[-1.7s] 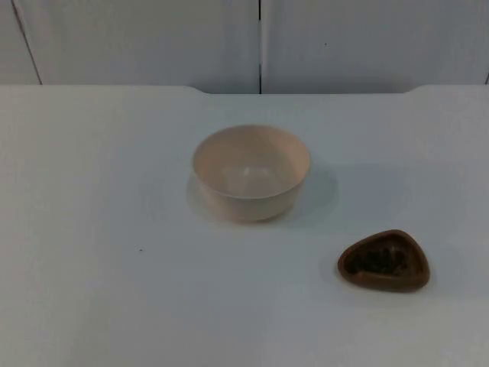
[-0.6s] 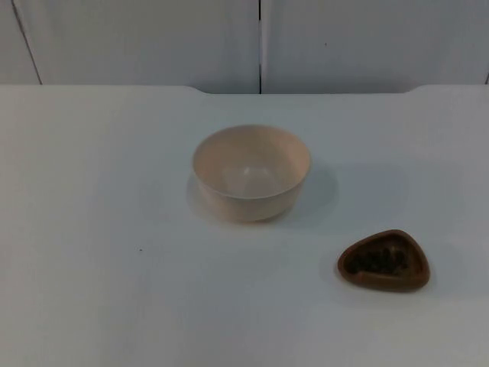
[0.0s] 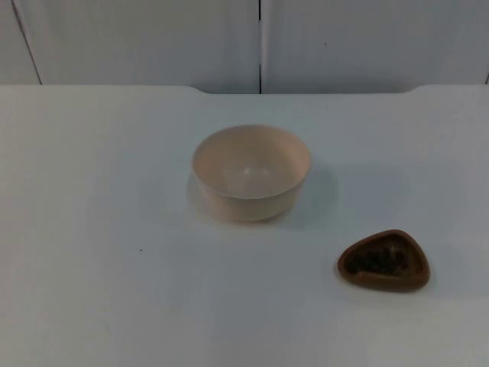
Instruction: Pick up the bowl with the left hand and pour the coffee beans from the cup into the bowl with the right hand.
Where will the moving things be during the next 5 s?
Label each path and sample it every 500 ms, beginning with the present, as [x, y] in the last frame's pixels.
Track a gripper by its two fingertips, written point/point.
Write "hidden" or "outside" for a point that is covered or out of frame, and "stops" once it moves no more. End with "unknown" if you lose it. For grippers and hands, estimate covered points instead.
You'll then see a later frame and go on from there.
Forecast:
robot's left gripper: outside outside outside [45, 48]/[129, 36] [105, 96]/[183, 90] [140, 115]/[213, 108] [160, 145]/[229, 133] [164, 169]/[229, 147] [166, 188]/[227, 166] [167, 190]/[226, 170] [189, 183]/[205, 177]

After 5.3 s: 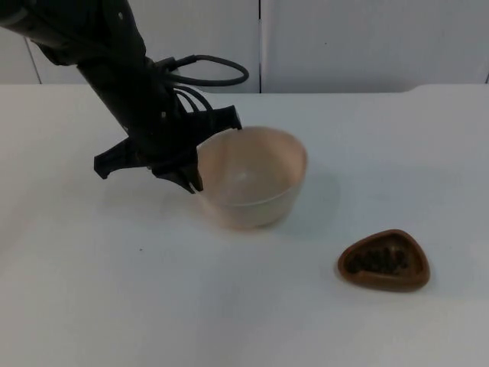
pale pink bowl: [249, 177] [238, 152] [218, 164] [230, 190] [266, 208] [256, 208] [255, 213] [263, 219] stops
robot's left gripper: [196, 185]/[197, 185] [179, 156]/[180, 156] [154, 167]/[155, 167] [139, 188]/[140, 188] [213, 209]/[214, 209] [216, 209]/[217, 209] [175, 211]/[176, 211] [186, 216]/[187, 216] stops

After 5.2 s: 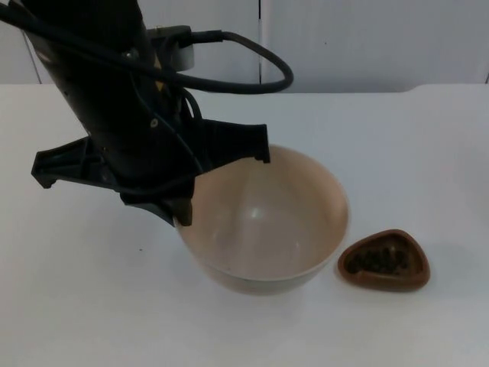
robot's right gripper: outside outside [430, 144]/outside [415, 161]/outside [415, 201]/outside [388, 236]/[458, 222] [385, 245]/[449, 232] [381, 246]/[444, 233] [393, 252]/[451, 243] [393, 262]/[448, 254] [402, 260]/[433, 255]

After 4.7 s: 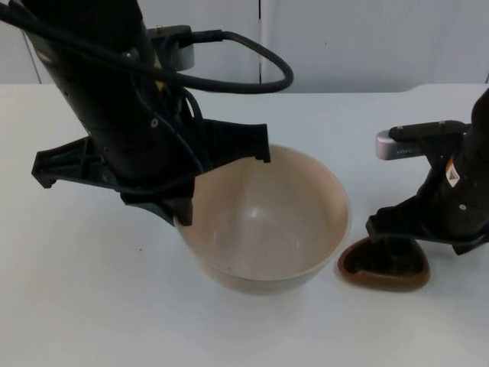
brown wooden cup: [385, 261] [391, 259] [397, 240] [426, 198] [468, 147] [483, 132] [479, 108] [432, 94] [358, 104] [343, 83] [351, 52]
coffee beans: [377, 262] [381, 258] [386, 241] hidden hidden [485, 136] [482, 108] [426, 97] [337, 110] [318, 95] [323, 68]
robot's right gripper: [392, 260]/[443, 252] [409, 259]/[427, 256] [415, 244]/[425, 243] [453, 173]/[464, 172] outside outside outside [462, 106]/[475, 102] [374, 95]/[386, 90] [357, 52]/[369, 42] [374, 6]/outside

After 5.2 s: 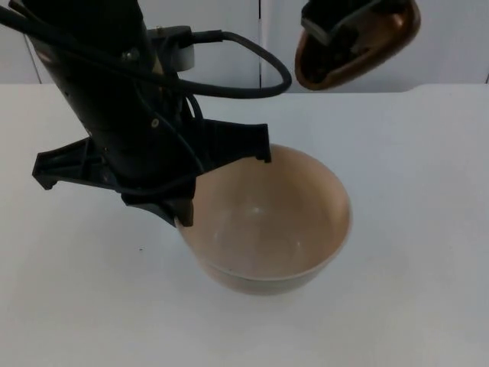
brown wooden cup: [357, 39] [345, 21] [348, 10] [325, 6] [319, 5] [312, 4] [302, 4] [296, 5] [306, 5] [316, 5] [328, 8]
coffee beans: [328, 56] [316, 44] [325, 38] [309, 33] [292, 160] [278, 261] [276, 259] [275, 252] [272, 257] [268, 262] [267, 264]
robot's right gripper: [374, 4]/outside outside outside outside outside outside outside outside outside outside outside

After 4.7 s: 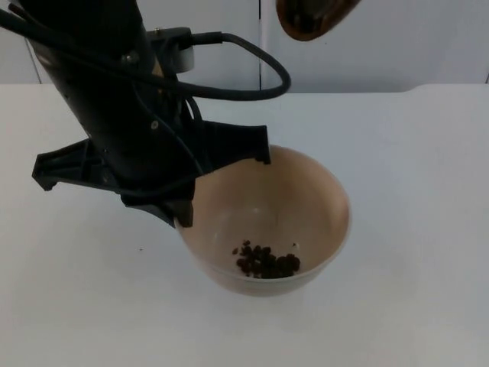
pale pink bowl: [262, 219] [262, 219] [262, 219] [261, 219] [231, 203] [228, 225] [224, 243] [222, 245] stops
brown wooden cup: [320, 5] [334, 10] [348, 14] [344, 18] [419, 15] [421, 84] [421, 147] [412, 186] [410, 217] [415, 231] [414, 233]
coffee beans: [267, 264] [267, 263] [267, 263] [266, 263] [234, 247] [230, 266] [227, 281] stops
robot's left gripper: [185, 218]/[186, 218] [185, 218]/[186, 218] [185, 218]/[186, 218] [184, 218]/[185, 218] [159, 192]/[160, 192] [153, 199]/[154, 199] [162, 240]/[163, 240] [163, 240]/[164, 240] [159, 241]/[160, 242] [160, 239]/[160, 239] [139, 236]/[183, 239]
robot's right gripper: outside outside outside outside [445, 3]/outside [459, 105]/[469, 103] [446, 148]/[456, 146] [428, 190]/[437, 189] [442, 210]/[452, 209] [436, 230]/[444, 229] [428, 233]/[451, 231]

